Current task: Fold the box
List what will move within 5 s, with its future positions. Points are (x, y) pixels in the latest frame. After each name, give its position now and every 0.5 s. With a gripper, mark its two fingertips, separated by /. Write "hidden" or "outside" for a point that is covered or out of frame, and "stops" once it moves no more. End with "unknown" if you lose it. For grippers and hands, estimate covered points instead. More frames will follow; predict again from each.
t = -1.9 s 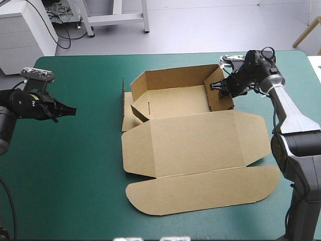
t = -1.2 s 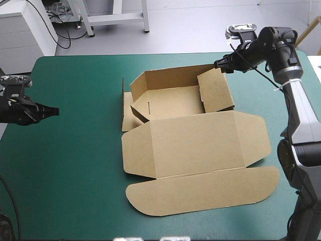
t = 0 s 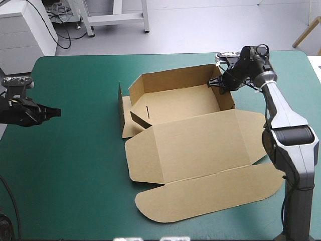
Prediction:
brown cardboard box: (196, 145) (196, 142) (188, 123) (169, 136) (163, 145) (155, 153) (149, 159) (149, 161) (146, 161) (148, 160) (155, 158)
left gripper: (54, 115)/(54, 117) (73, 107)/(73, 110) (91, 98)/(91, 101) (96, 95)/(96, 98) (104, 96)/(104, 99) (107, 100)/(107, 103) (106, 111)/(106, 115) (106, 121)/(103, 124) (97, 123)/(90, 125) (99, 119)/(93, 120) (116, 107)/(110, 108)
right gripper: (221, 93)/(228, 91) (223, 87)/(229, 86) (228, 66)/(233, 65) (207, 81)/(212, 80) (199, 90)/(204, 89) (189, 96)/(194, 96) (175, 101)/(180, 100) (171, 103)/(176, 102) (171, 104)/(176, 103) (180, 106)/(185, 105) (195, 108)/(201, 107)

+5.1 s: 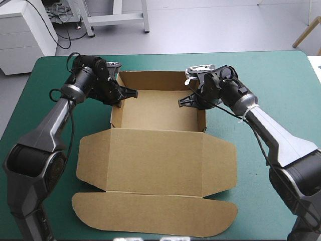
brown cardboard box: (156, 157) (163, 162) (163, 162) (163, 162) (163, 162) (163, 162) (163, 162) (167, 161) (195, 154) (259, 139) (275, 137)
left gripper: (120, 105)/(114, 105) (129, 112)/(123, 111) (137, 112)/(120, 109) (140, 96)/(121, 93) (122, 109)/(105, 105) (104, 123)/(88, 118) (86, 141)/(73, 136) (71, 175)/(62, 171) (62, 200)/(57, 197) (53, 208)/(49, 207) (53, 209)/(49, 207)
right gripper: (198, 108)/(204, 107) (205, 115)/(210, 115) (202, 110)/(215, 108) (199, 101)/(214, 99) (198, 105)/(214, 104) (198, 110)/(213, 108) (199, 114)/(212, 112) (206, 114)/(211, 112) (233, 106)/(238, 105) (305, 102)/(311, 103) outside

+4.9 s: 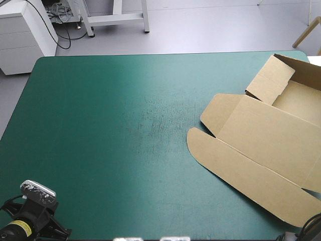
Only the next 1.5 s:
right gripper: outside outside (307, 141)/(318, 142) (284, 180)/(292, 180)

